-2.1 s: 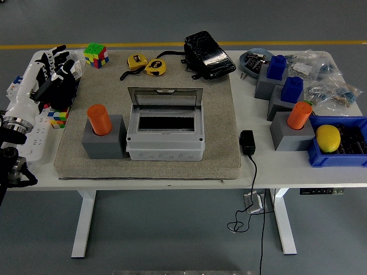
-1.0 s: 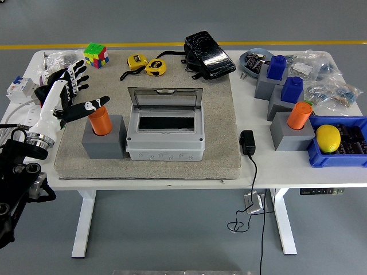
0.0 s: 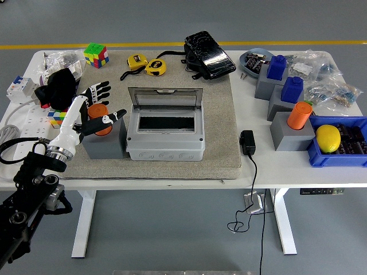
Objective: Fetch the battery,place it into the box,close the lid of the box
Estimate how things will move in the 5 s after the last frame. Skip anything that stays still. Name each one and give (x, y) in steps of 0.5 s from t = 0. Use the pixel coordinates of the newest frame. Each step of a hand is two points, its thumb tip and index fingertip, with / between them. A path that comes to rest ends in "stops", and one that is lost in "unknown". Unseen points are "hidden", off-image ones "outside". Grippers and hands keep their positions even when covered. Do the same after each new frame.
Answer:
orange cylindrical battery: (100, 120) (100, 120) (100, 120) (100, 120) (100, 121) (99, 122) (99, 122) (99, 122) (96, 124) (94, 126) (92, 125)
left robot hand: (125, 111)/(108, 82) (125, 115)/(110, 88) (122, 118)/(107, 92) (121, 119)/(107, 95) (121, 120)/(106, 96) (121, 123)/(107, 97) (121, 124)/(108, 97) (121, 124)/(109, 102) (121, 124)/(108, 109) (121, 122)/(105, 116) (119, 118)/(103, 117)

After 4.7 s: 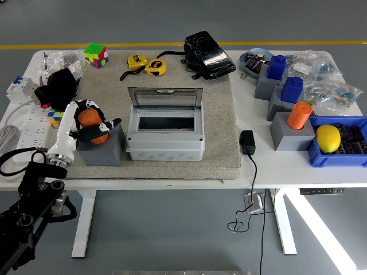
orange cylindrical battery: (93, 127) (92, 124) (88, 117) (77, 100) (84, 92) (125, 114) (141, 122) (149, 120) (160, 118) (170, 117) (171, 121)
left robot hand: (120, 120)/(104, 119) (119, 116)/(102, 116) (115, 107)/(98, 108) (107, 87)/(89, 88) (121, 86)/(100, 80) (158, 123)/(141, 105) (169, 136)/(157, 115) (174, 134)/(164, 114) (184, 131)/(176, 111) (194, 131)/(186, 110) (194, 135)/(188, 114)

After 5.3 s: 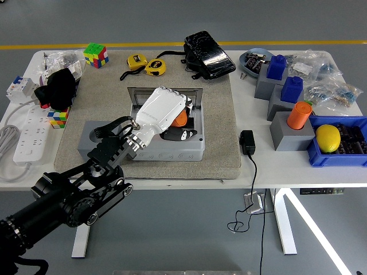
orange cylindrical battery: (174, 118) (173, 121) (170, 122) (160, 123) (150, 124) (149, 124) stops
left robot hand: (197, 132)/(190, 112) (196, 136)/(189, 115) (199, 138)/(192, 117) (203, 140)/(197, 119) (205, 137)/(200, 111) (202, 125)/(196, 97) (187, 94)/(184, 66) (153, 73)/(150, 48) (122, 67)/(121, 49) (108, 67)/(106, 53) (105, 66)/(103, 52)
human hand on the right: outside outside outside outside outside outside outside outside outside (144, 79)/(155, 90) (136, 120)/(145, 133)

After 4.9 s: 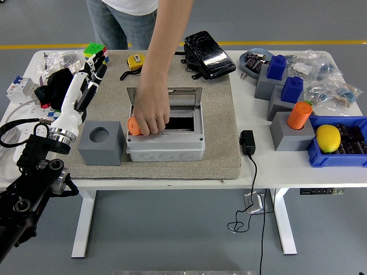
orange cylindrical battery: (144, 124) (160, 123) (150, 129) (150, 129) (150, 129) (150, 129) (150, 129) (150, 129) (150, 129) hidden (150, 129)
left robot hand: (105, 66)/(103, 52) (107, 64)/(104, 49) (107, 63)/(104, 48) (137, 73)/(126, 49) (161, 93)/(147, 64) (166, 100)/(152, 72) (174, 113)/(162, 87) (177, 111)/(165, 84) (173, 119)/(162, 90) (167, 125)/(156, 96) (168, 125)/(157, 94)
human hand on the right: (135, 119)/(146, 134) (140, 123)/(144, 130) outside outside outside (118, 33)/(125, 42) (146, 85)/(157, 101) (147, 84)/(157, 101) stops
human hand on the left: outside outside outside (24, 15)/(25, 22) (19, 17)/(20, 22) (22, 13)/(22, 18) outside (57, 3)/(53, 5) stops

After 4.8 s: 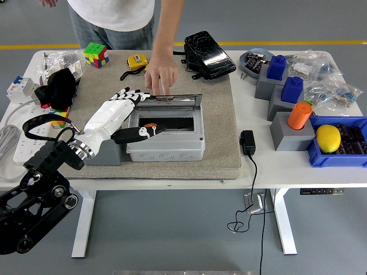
transparent hinged box lid: (165, 101) (165, 99) (163, 97) (165, 102) (165, 110) (165, 117) stops
left robot hand: (166, 127)/(155, 97) (171, 121)/(161, 89) (171, 121)/(161, 89) (168, 132)/(159, 100) (171, 151)/(165, 119) (174, 162)/(169, 128) (172, 135)/(165, 99) (145, 93)/(133, 64) (103, 63)/(98, 43) (67, 55)/(71, 45) (59, 60)/(66, 53)
human hand on the right: (148, 87)/(158, 101) (148, 87)/(158, 101) (147, 87)/(157, 101) (148, 88)/(158, 101) (149, 88)/(158, 102) (149, 87)/(158, 102) (148, 84)/(158, 97) (64, 36)/(70, 45) outside outside outside
human hand on the left: (57, 1)/(54, 6) (56, 1)/(53, 6) (57, 1)/(55, 6) (57, 1)/(54, 6) (57, 1)/(55, 5) (58, 1)/(55, 5) (56, 1)/(54, 4) (7, 3)/(5, 11) outside outside outside

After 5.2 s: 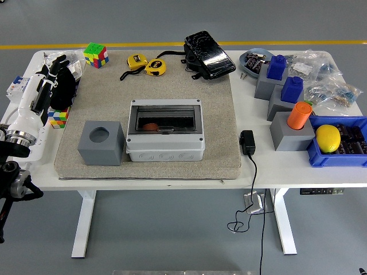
left robot hand: (58, 61)/(65, 56) (67, 69)/(60, 57) (63, 67)/(60, 57) (61, 64)/(61, 55) (61, 62)/(61, 54) (61, 60)/(61, 52) stops

